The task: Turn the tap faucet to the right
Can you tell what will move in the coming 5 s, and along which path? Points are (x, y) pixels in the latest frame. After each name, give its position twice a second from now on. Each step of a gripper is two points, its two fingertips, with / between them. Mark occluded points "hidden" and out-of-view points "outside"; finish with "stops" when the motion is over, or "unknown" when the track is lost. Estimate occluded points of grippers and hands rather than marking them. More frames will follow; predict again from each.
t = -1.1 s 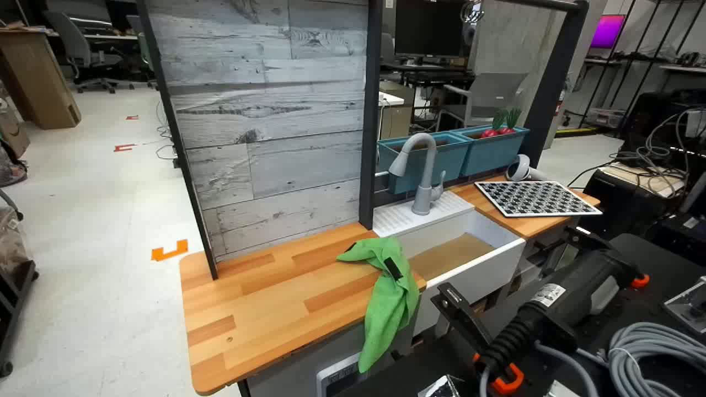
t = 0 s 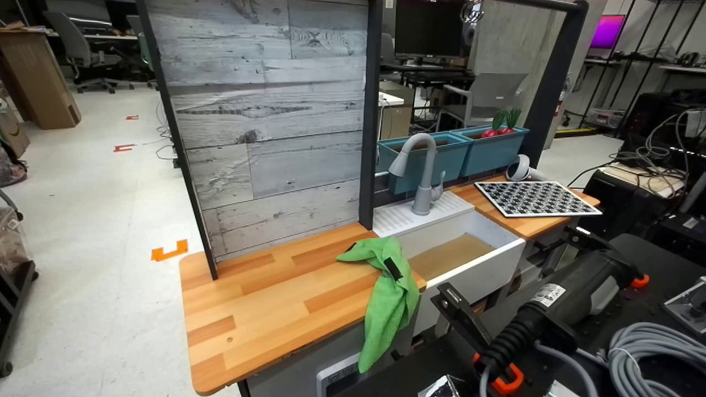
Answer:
gripper: outside (440, 76)/(394, 58) (424, 134)/(384, 117) (435, 135)/(396, 119) (440, 131)/(403, 116) (447, 146)/(411, 133) (439, 152)/(416, 144) (436, 154)/(428, 152) (438, 161)/(438, 161) stops

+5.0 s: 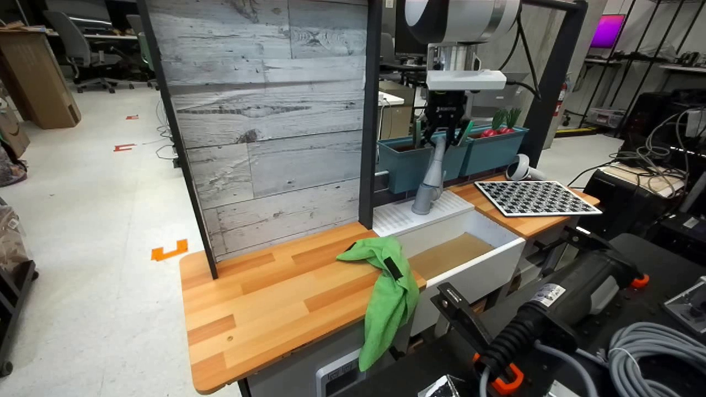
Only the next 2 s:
gripper: (442, 161)/(442, 161) (444, 161)/(444, 161) (451, 160)/(443, 161) (467, 149)/(441, 156) (476, 129)/(440, 139)

